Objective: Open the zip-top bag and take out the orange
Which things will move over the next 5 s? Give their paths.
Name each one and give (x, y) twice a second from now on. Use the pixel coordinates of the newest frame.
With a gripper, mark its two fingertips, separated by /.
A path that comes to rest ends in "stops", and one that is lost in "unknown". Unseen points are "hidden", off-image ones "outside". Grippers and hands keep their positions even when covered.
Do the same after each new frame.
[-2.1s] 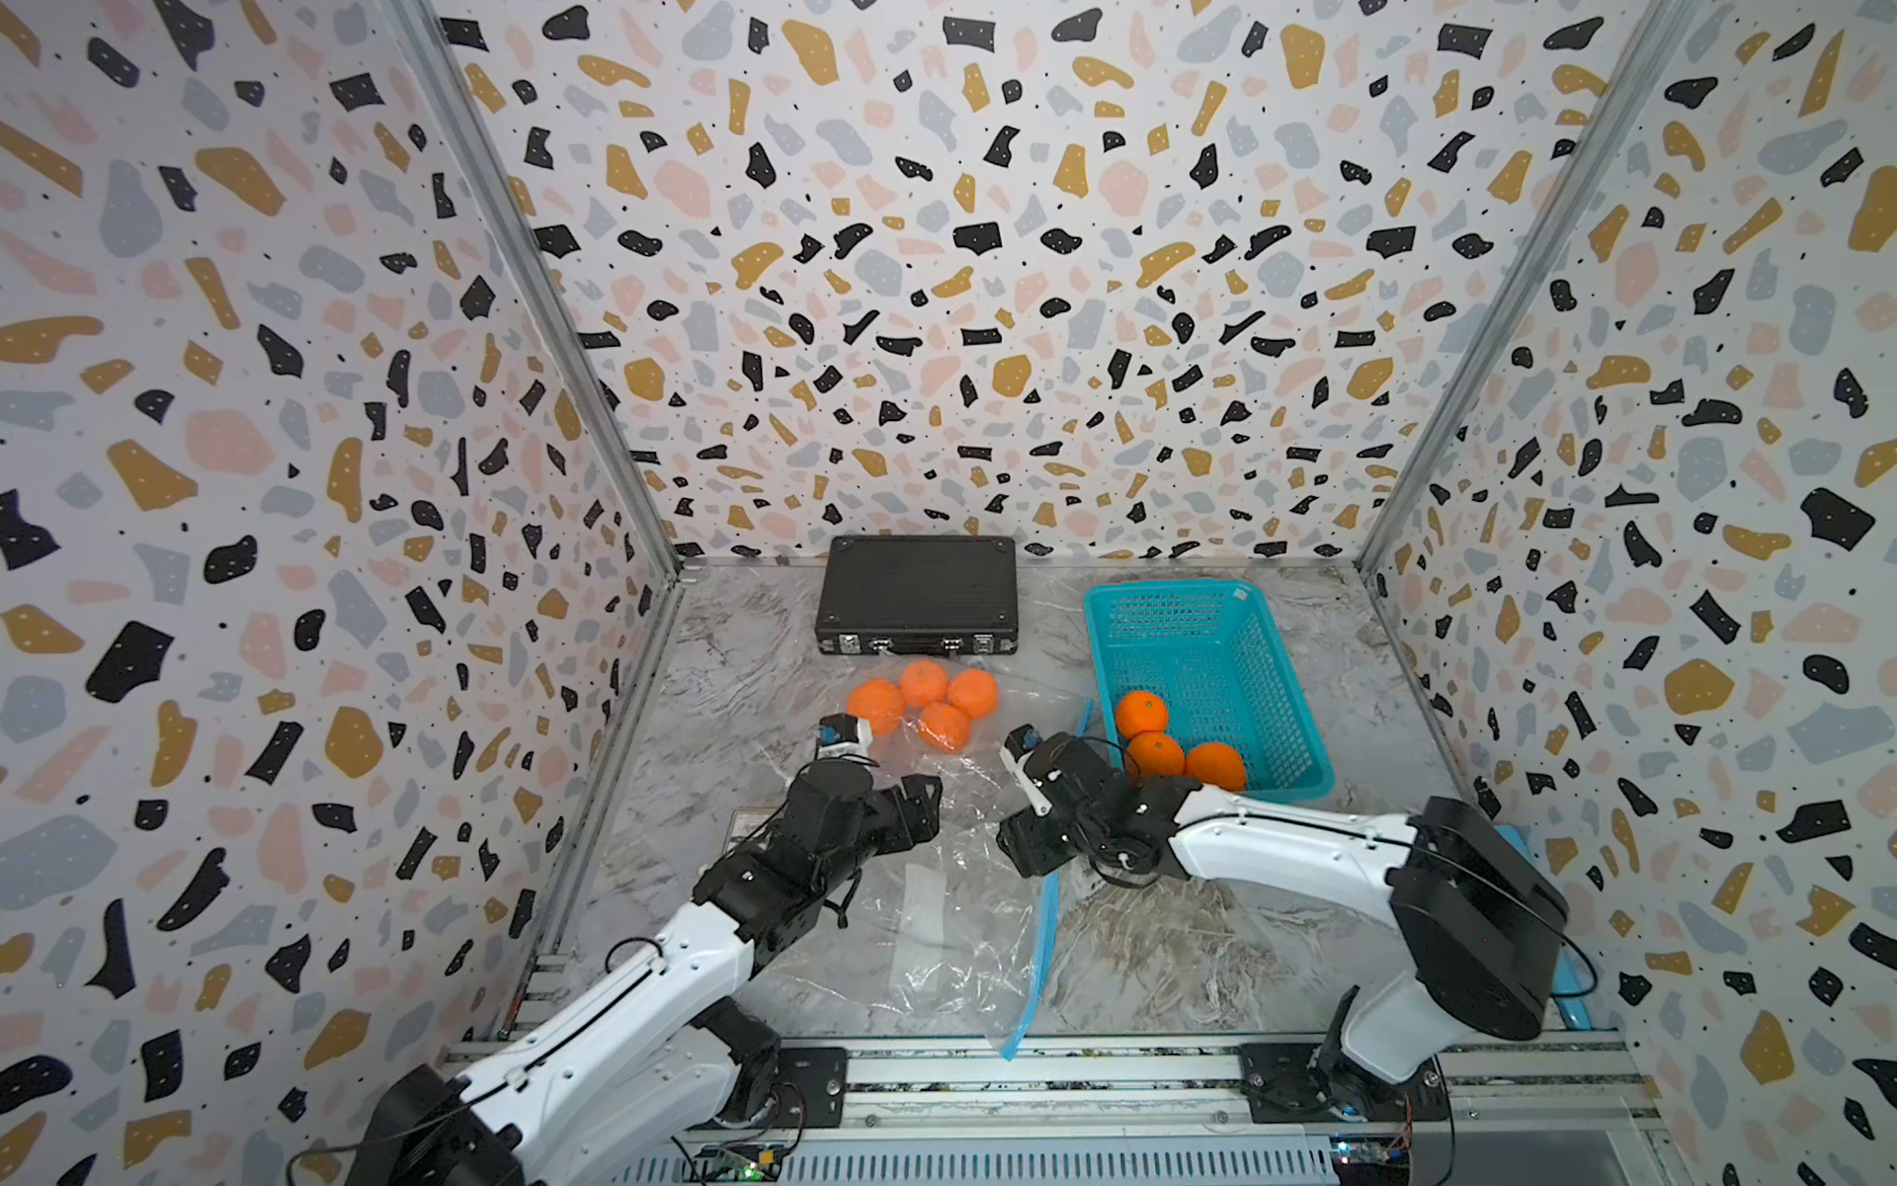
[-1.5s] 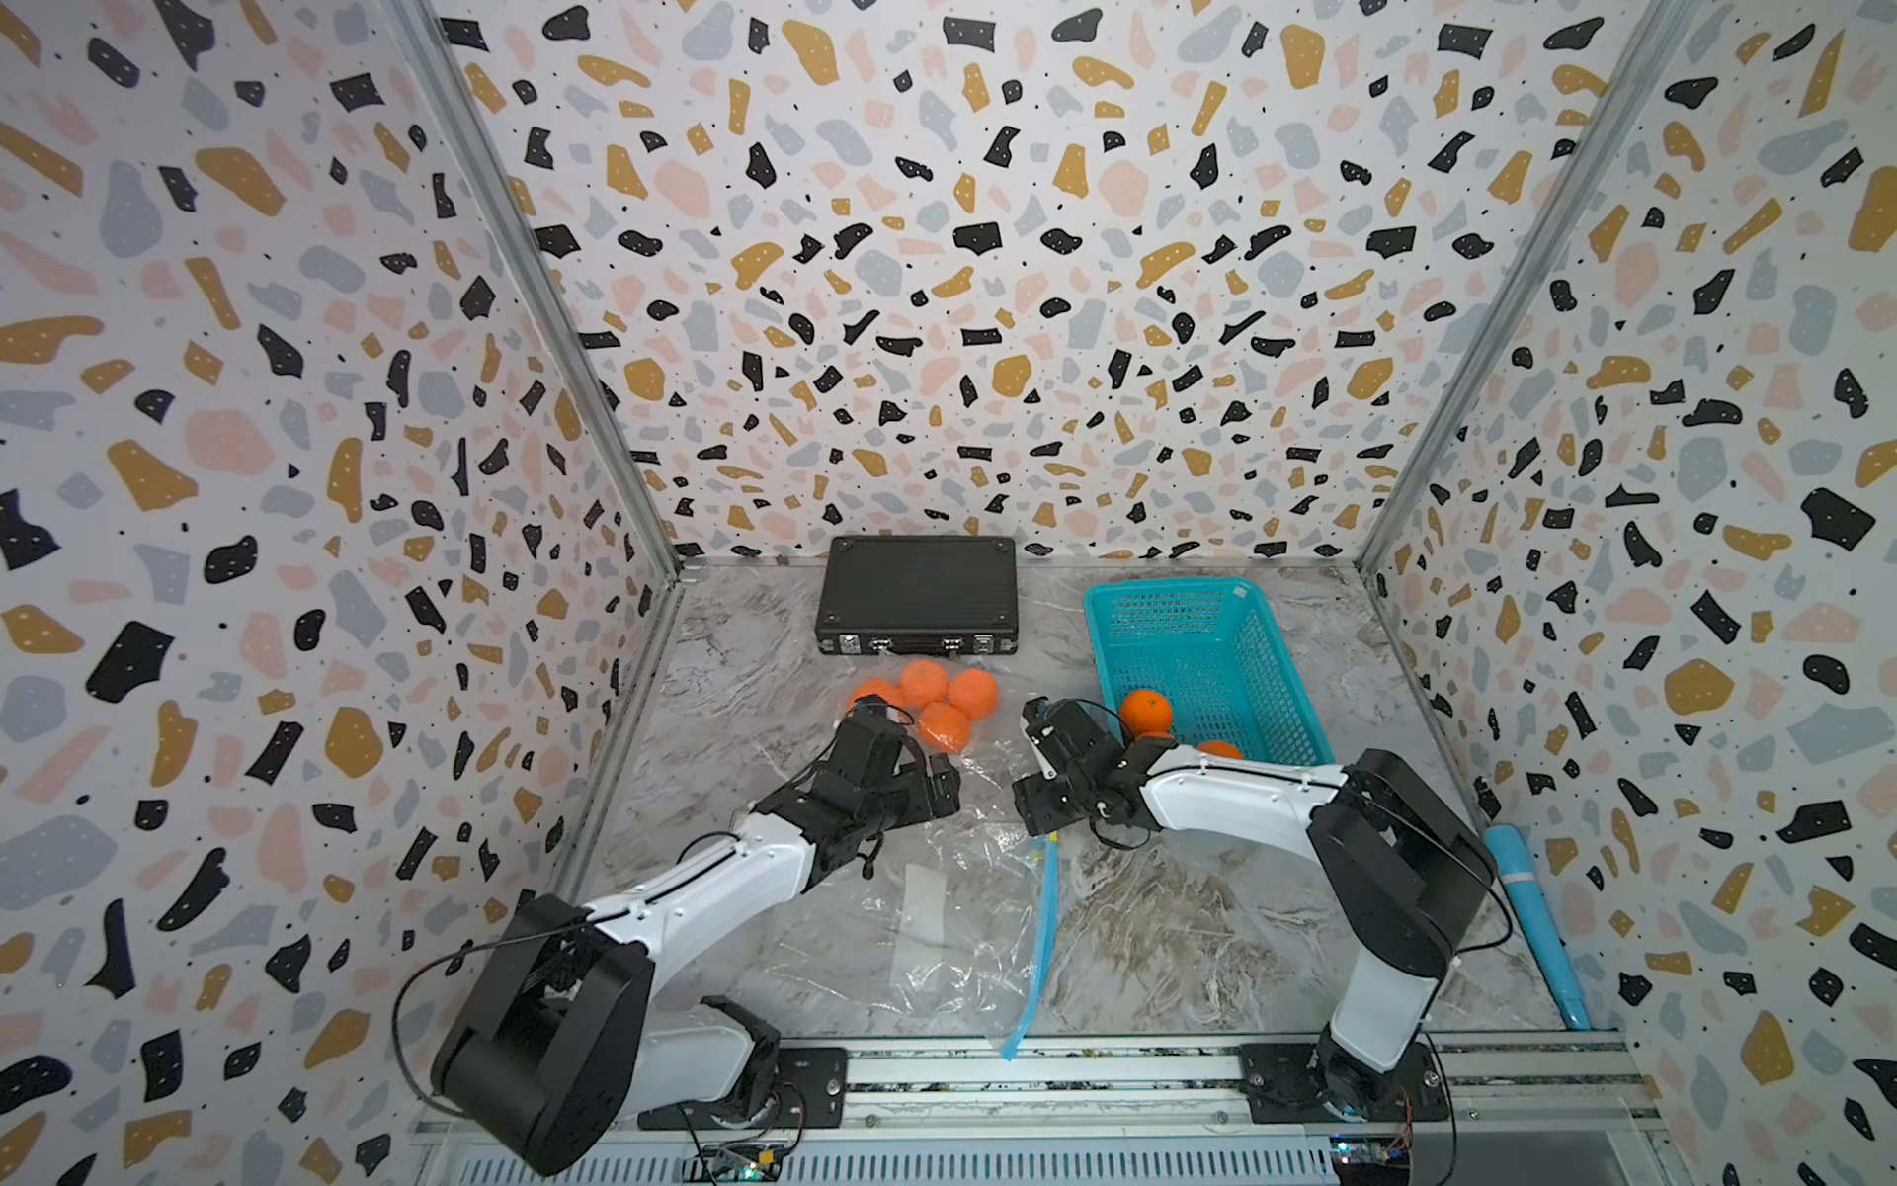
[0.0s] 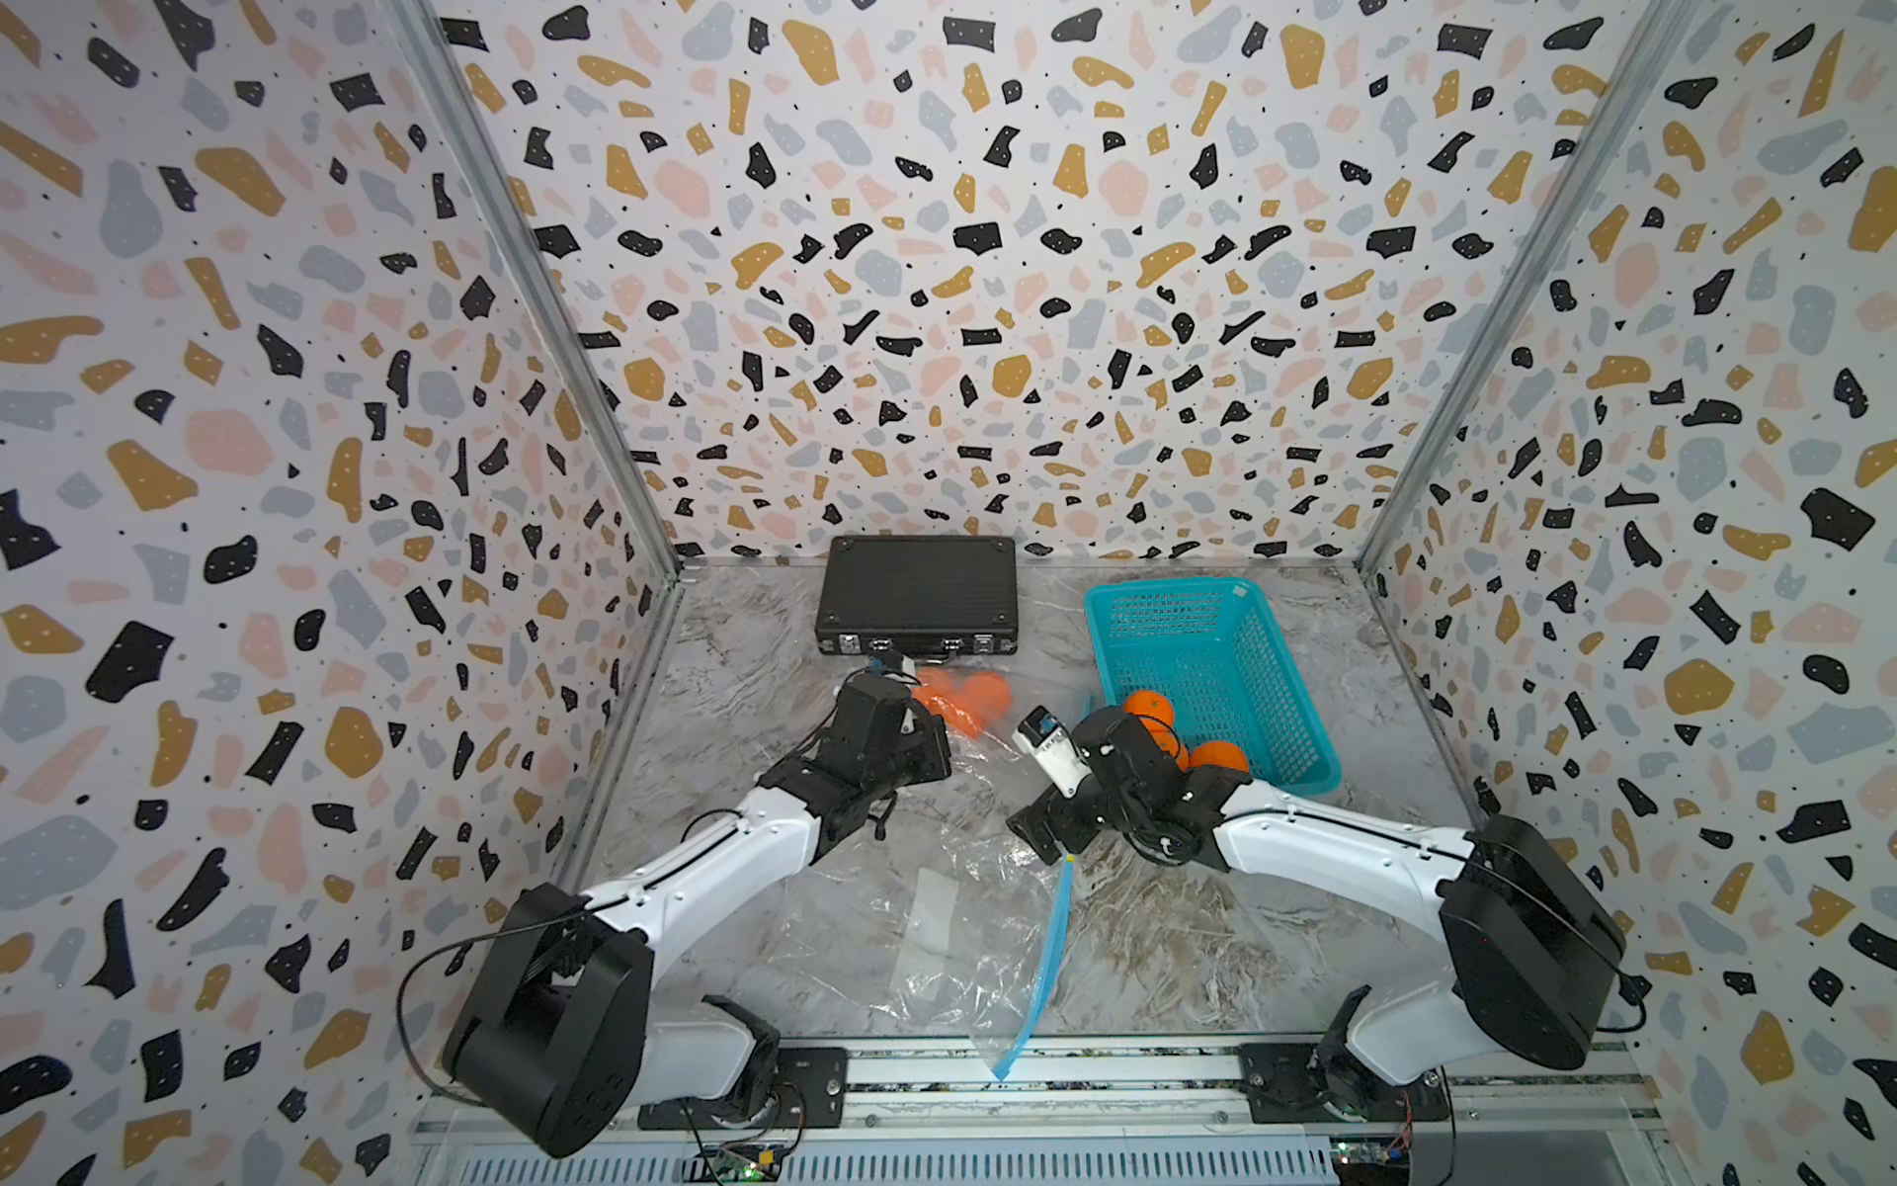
clear zip-top bag with oranges: (948, 732) (944, 735) (937, 733) (928, 737) (918, 744) (912, 748) stops
orange: (984, 697) (974, 706) (963, 707) (956, 710) (947, 718) (936, 729) stops
robot's left gripper: (941, 735)/(943, 734) (927, 730)/(929, 729) (893, 755)/(953, 737) (949, 779)/(986, 742) (986, 748)/(987, 747) (968, 747)/(969, 746) (966, 748)/(967, 747) (967, 749)/(967, 748) (958, 763)/(982, 730) (988, 771)/(997, 742) (985, 755)/(986, 754)
robot's right gripper: (1010, 824)/(1059, 773) (1022, 793)/(1049, 757) (1009, 772)/(1011, 769) (997, 780)/(999, 777) (1004, 806)/(1033, 756) (1012, 807)/(1029, 757) (1002, 776)/(1007, 759) stops

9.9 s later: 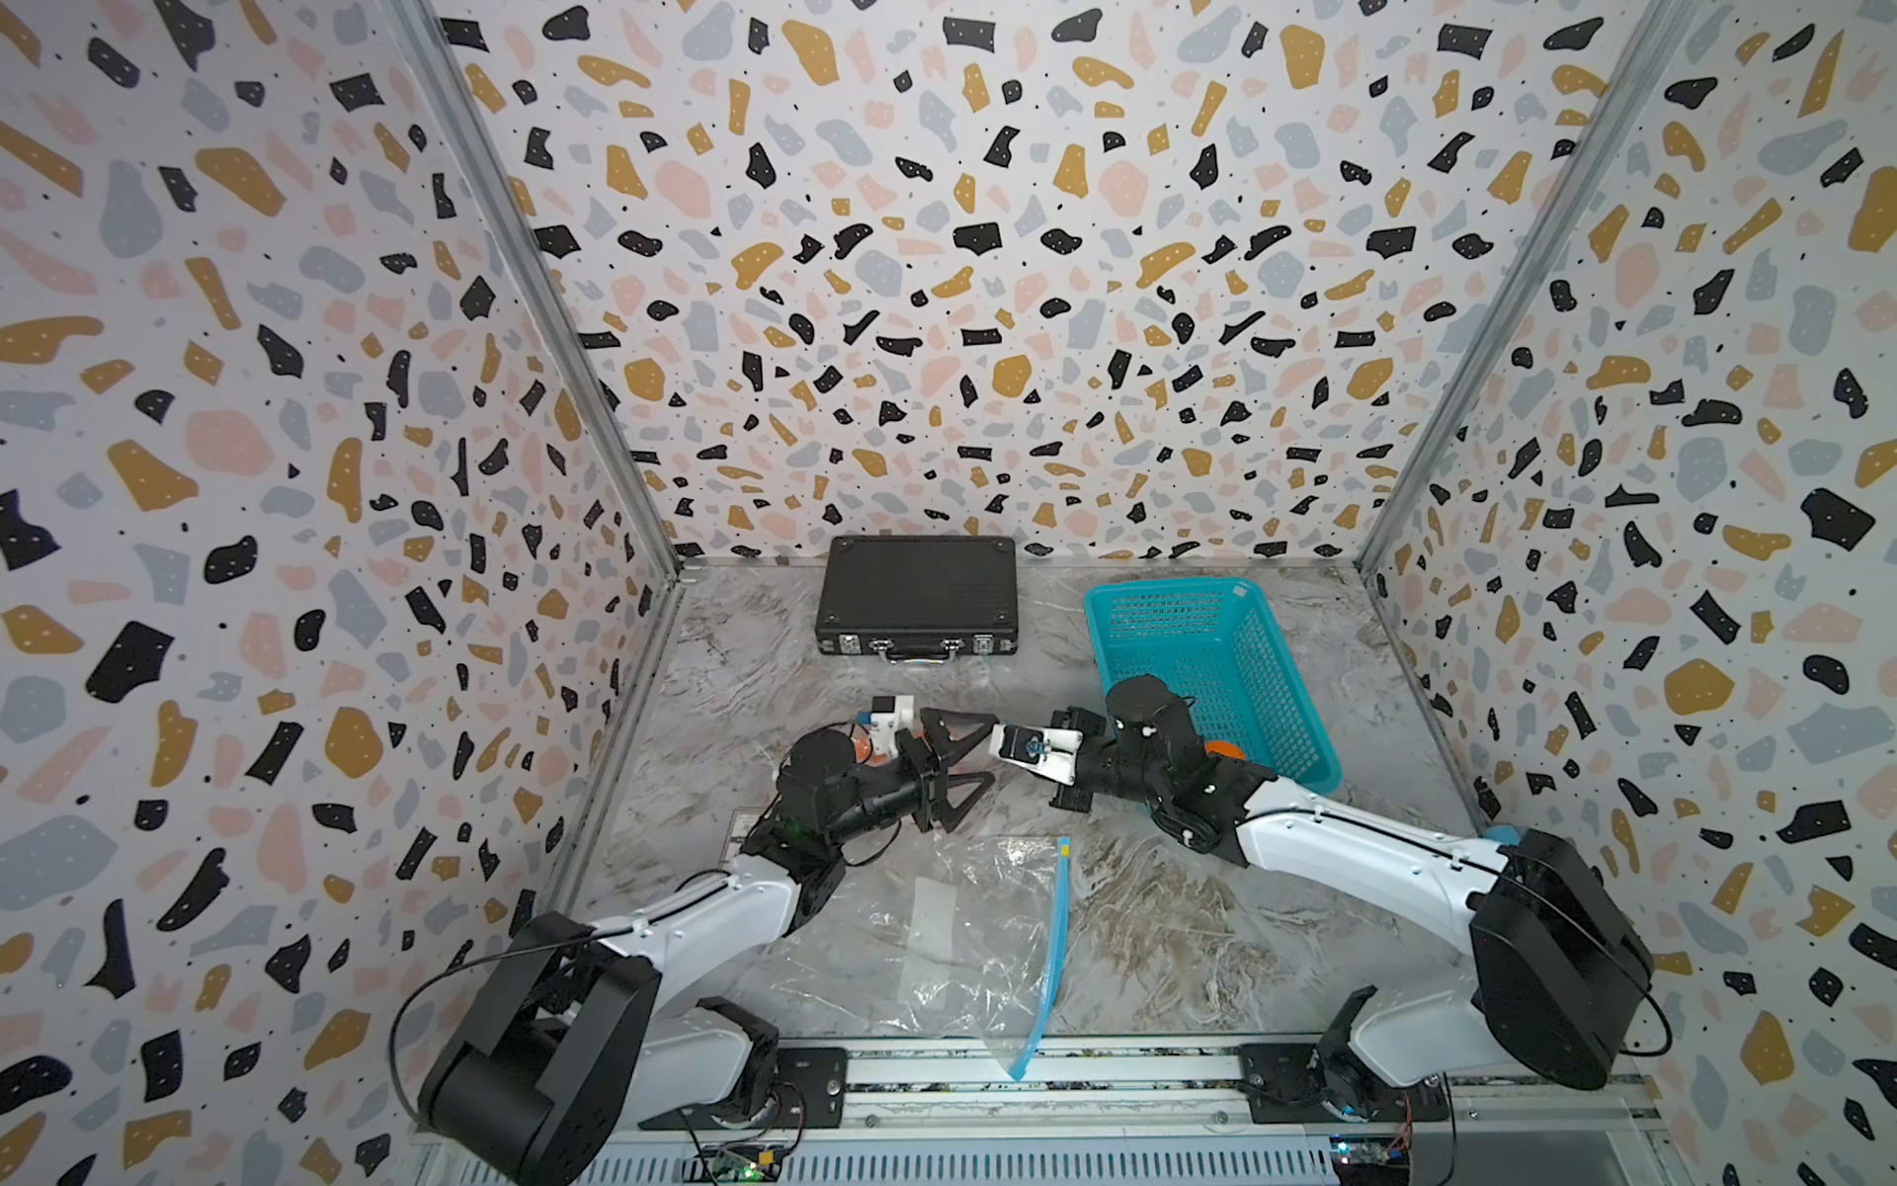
clear zip-top bag with oranges: (910, 765) (915, 765) (916, 765) (919, 759) (922, 756) (925, 750) (919, 720) (919, 723) (960, 738) stops
orange: (931, 756) (938, 756) (948, 744) (957, 750) (963, 750) (969, 759) (937, 694) (934, 706) (984, 706) (993, 729) hidden
robot's left gripper: (991, 774)/(995, 722) (1003, 757)/(1007, 732) (1022, 746)/(1022, 744) (1015, 729)/(1015, 727) (1010, 730)/(1010, 728) (1003, 731)/(1002, 730) (965, 747)/(965, 746) (954, 773)/(953, 772) (917, 777)/(936, 762) (973, 764)/(1024, 773) (1012, 760)/(1049, 769)
robot's right gripper: (1006, 750)/(1007, 742) (1009, 765)/(1010, 758) (1024, 754)/(1025, 747) (1015, 730)/(1017, 723) (1009, 720)/(1011, 713) (1007, 706)/(1009, 699) (1014, 653)/(1016, 647) (1023, 649)/(1026, 644) (1047, 644)/(1050, 638) (1035, 679)/(1037, 673) (1036, 683)/(1038, 677)

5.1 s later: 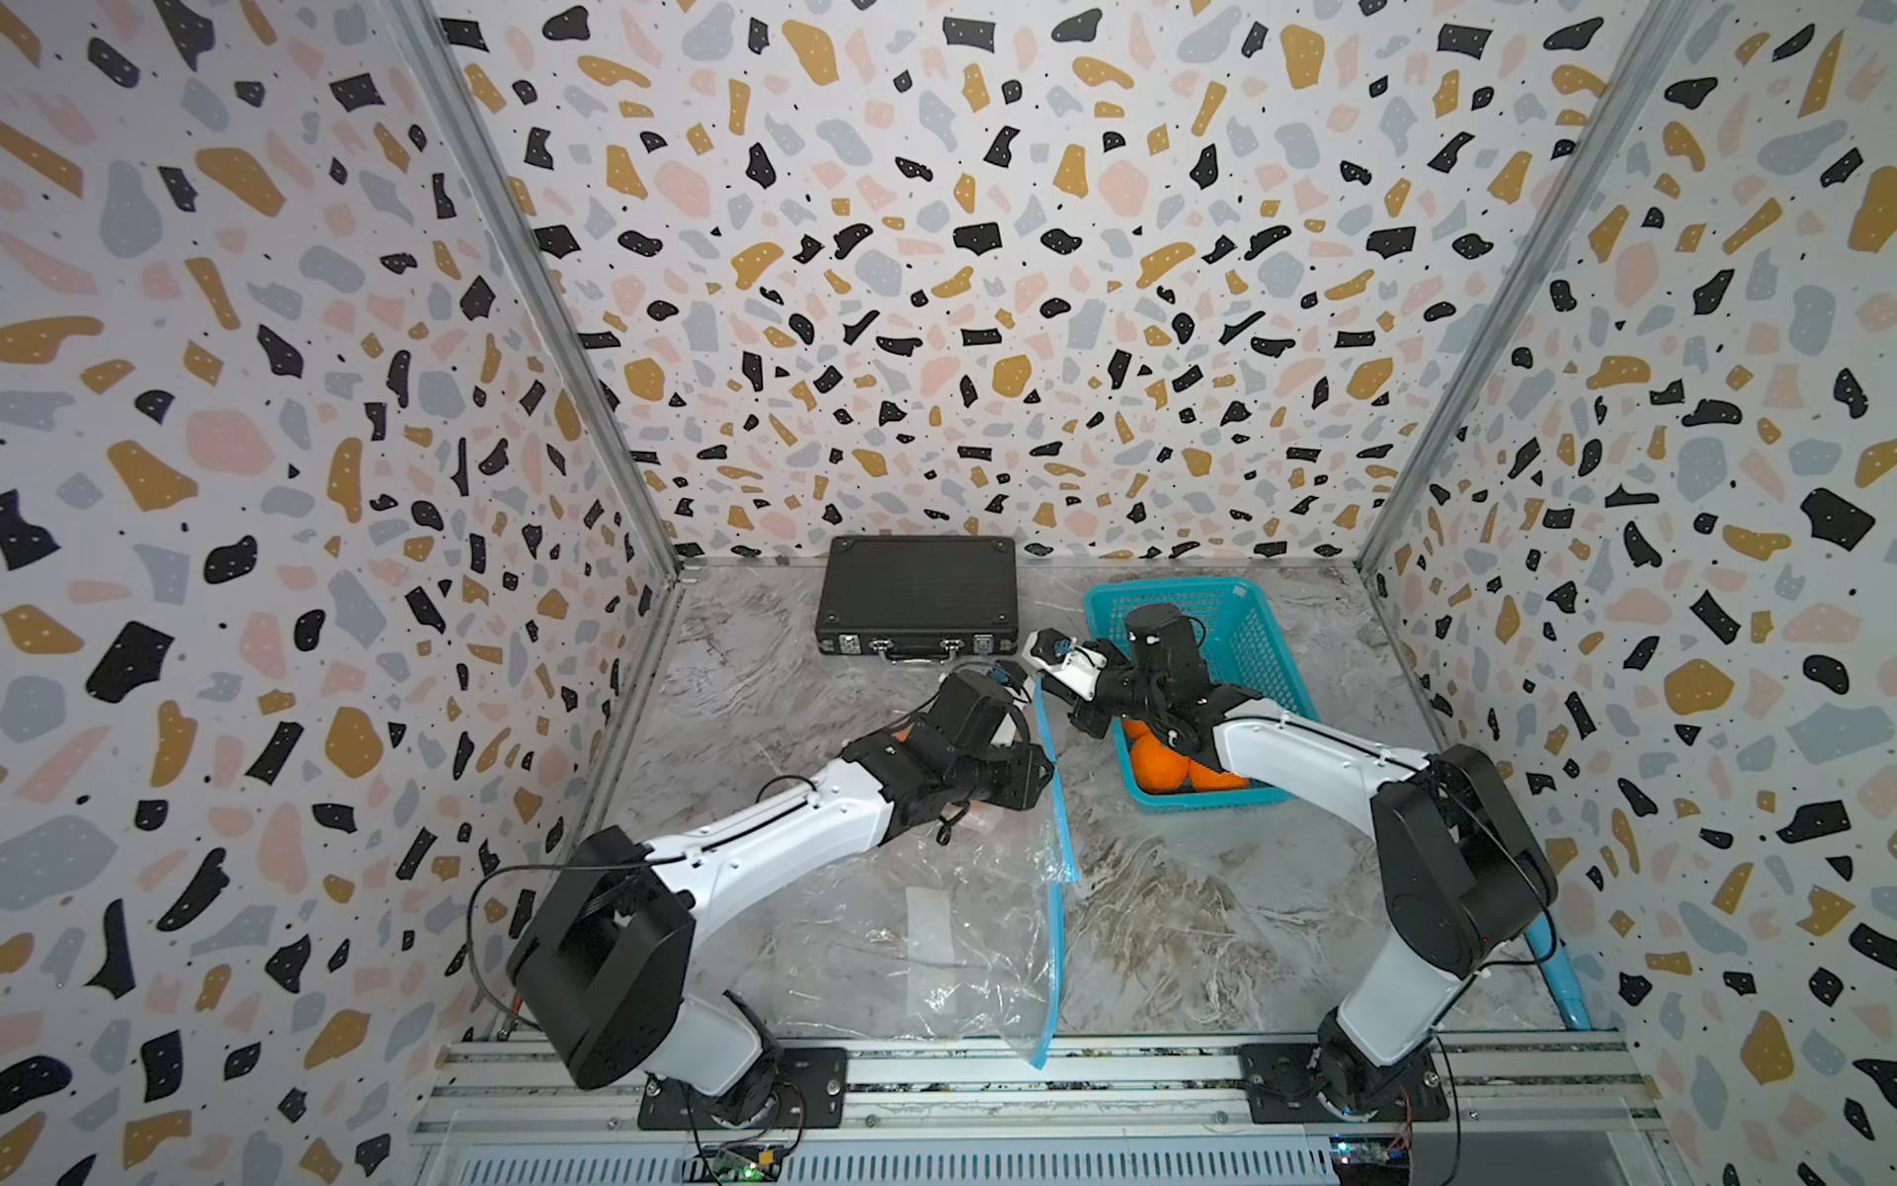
robot's left gripper: (1024, 766)/(1053, 772) (1041, 766)/(1043, 766) (1002, 751)/(1004, 751) (1010, 756)/(1011, 756) (1011, 756)/(1013, 756) (1019, 758)/(1021, 758) (999, 741)/(1000, 742) (1001, 709)/(1001, 708) (1001, 701)/(1001, 700) (1002, 704)/(1002, 704) (987, 699)/(988, 698)
robot's right gripper: (1036, 683)/(1038, 677) (1037, 683)/(1040, 678) (1038, 697)/(1067, 651) (1020, 711)/(1035, 691) (1020, 725)/(1035, 704) (1026, 741)/(1039, 726) (1027, 735)/(1028, 733) (1033, 760)/(1054, 710) (1006, 727)/(1024, 672) (1001, 691)/(1001, 690) (1015, 702)/(1015, 701)

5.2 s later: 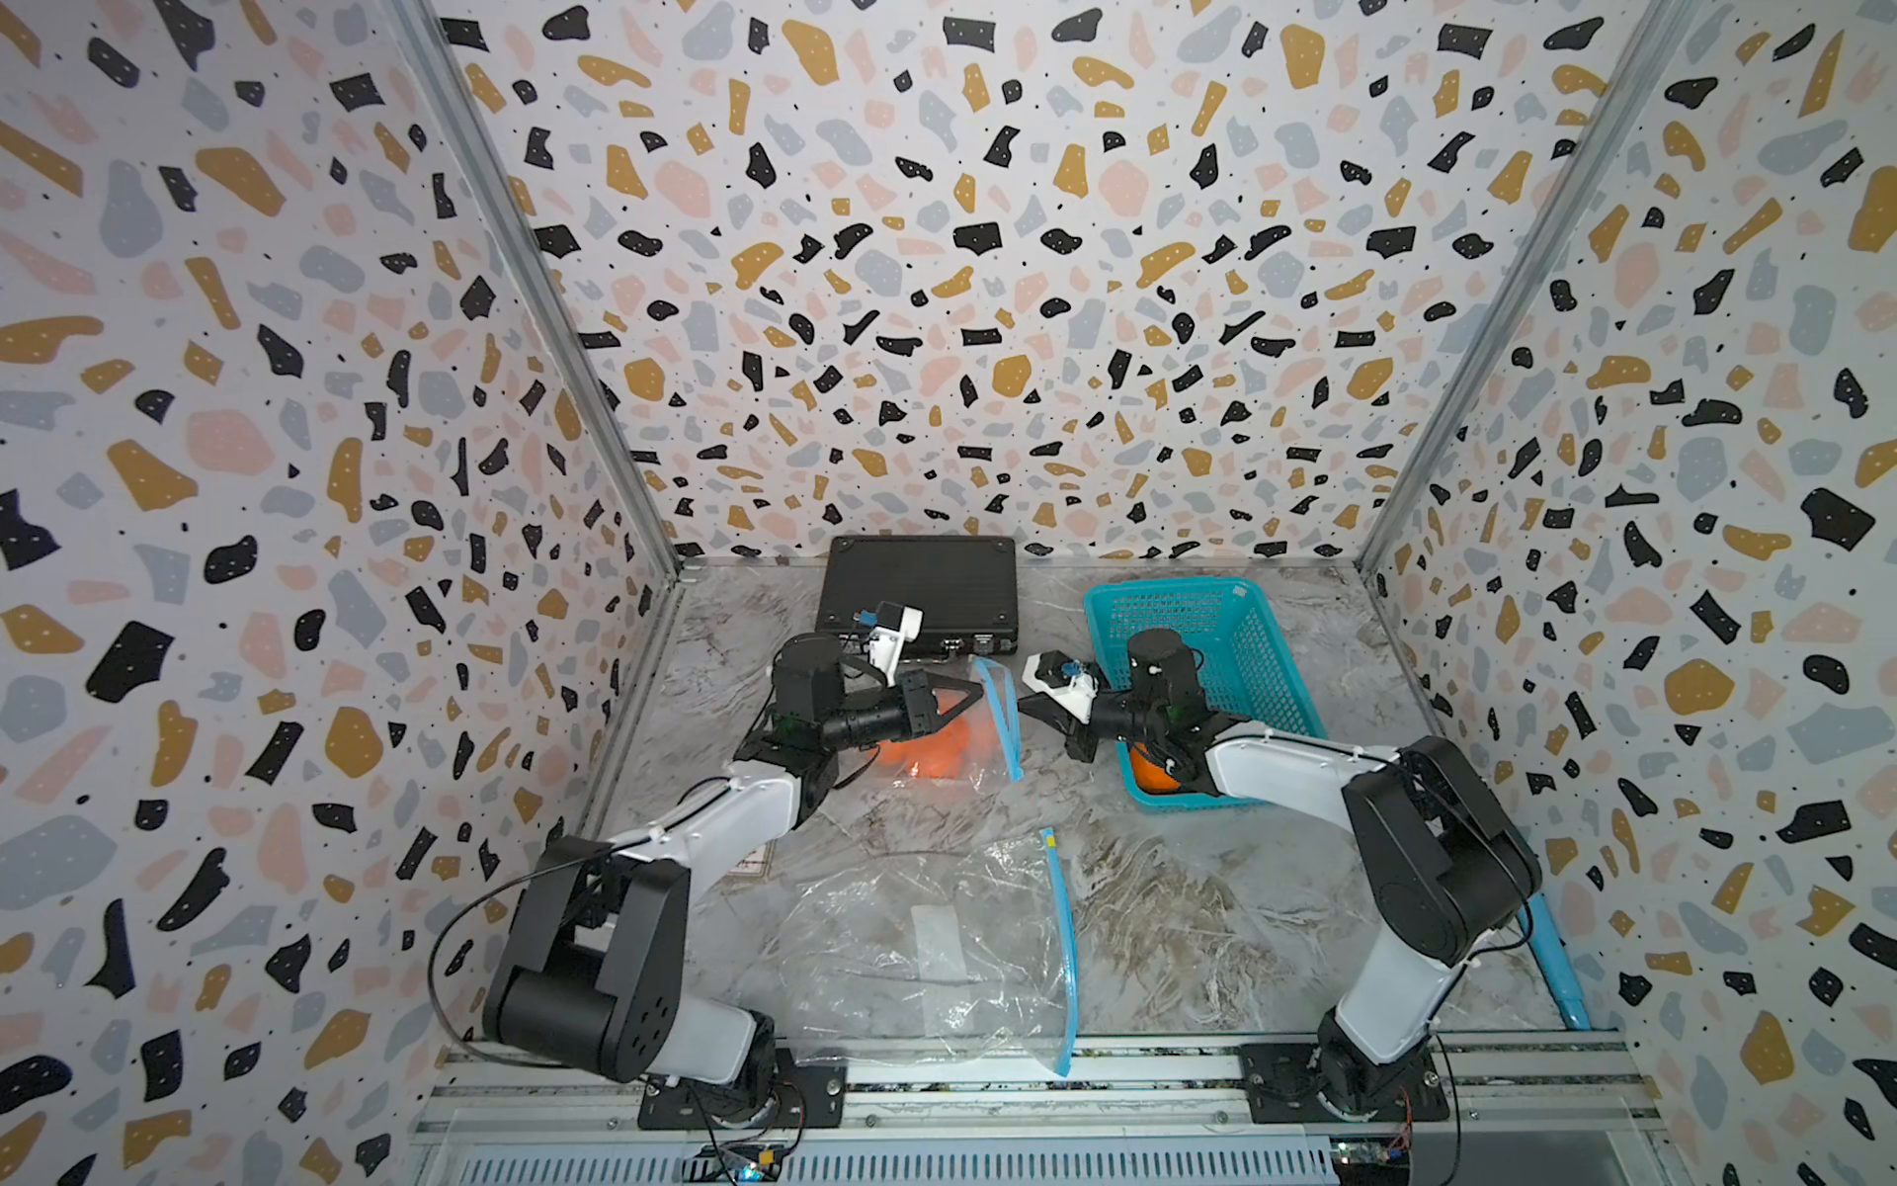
robot's left gripper: (979, 691)/(980, 691) (953, 700)/(954, 700) (952, 713)/(953, 713) (965, 721)/(966, 721) (962, 719)/(963, 719) (964, 735)/(966, 735) (971, 739)/(976, 739) (917, 721)/(955, 714) (927, 738)/(957, 730) (935, 727)/(968, 718) (923, 681)/(969, 669)
robot's right gripper: (1018, 706)/(1019, 705) (1026, 710)/(1026, 709) (1035, 709)/(1042, 691) (977, 705)/(979, 698) (994, 746)/(996, 742) (994, 724)/(997, 718) (963, 764)/(975, 742) (976, 762)/(991, 741) (972, 772)/(982, 761) (954, 750)/(987, 721) (948, 748)/(987, 713)

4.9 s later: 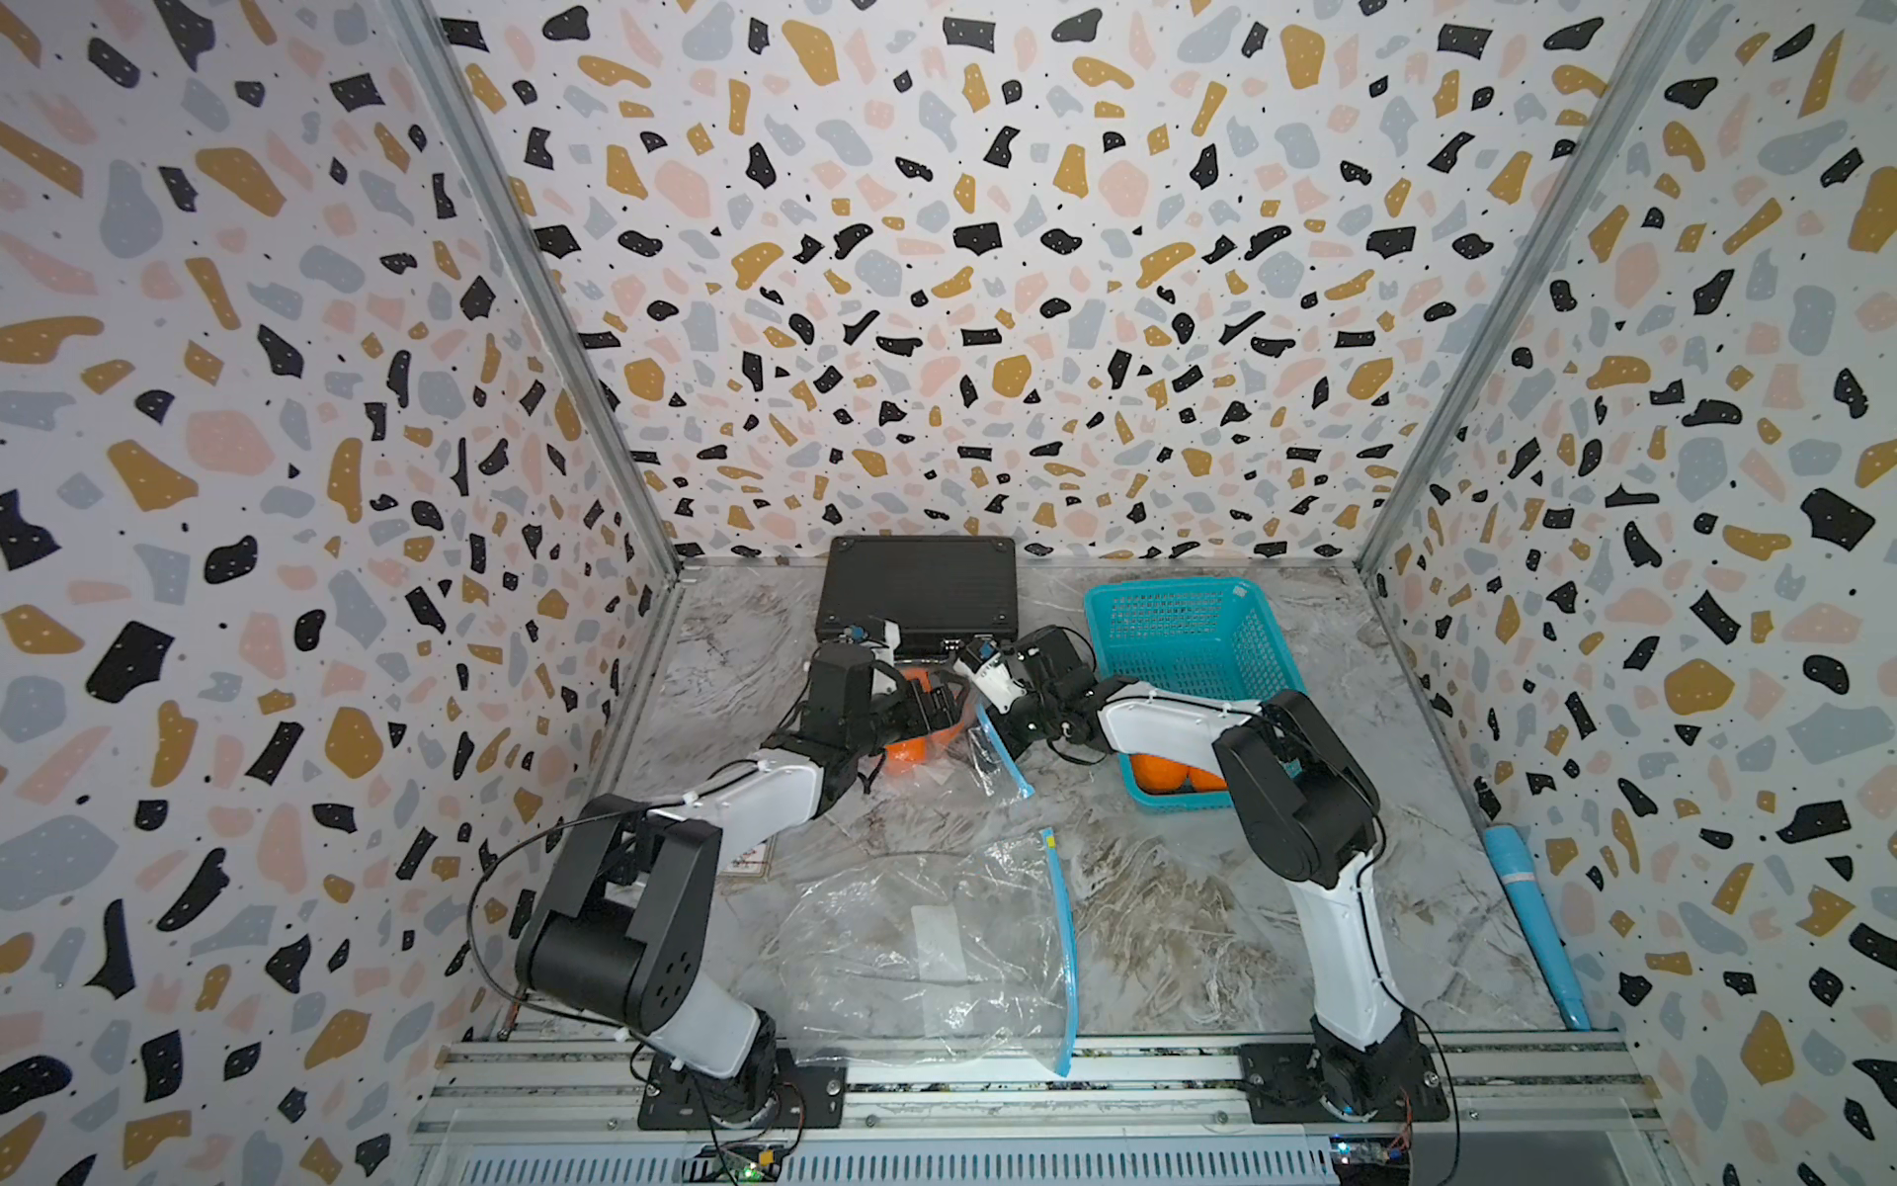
orange: (928, 729) (928, 726) (928, 723) (930, 730) (935, 735) (946, 730) (957, 726) (967, 732) (978, 741) (972, 754) (969, 756)
robot's left gripper: (915, 699)/(968, 685) (944, 698)/(966, 691) (954, 692)/(957, 691) (951, 707)/(952, 707) (947, 703)/(948, 702) (953, 702)/(954, 702) (960, 700)/(962, 700) (942, 696)/(943, 695) (913, 698)/(915, 698) (903, 712)/(924, 705) (944, 731)/(950, 729)
robot's right gripper: (949, 750)/(988, 715) (950, 728)/(990, 697) (943, 716)/(981, 689) (969, 732)/(996, 710) (972, 749)/(1004, 721) (976, 744)/(1011, 718) (966, 731)/(997, 711) (982, 744)/(1014, 722) (987, 761)/(1024, 735) stops

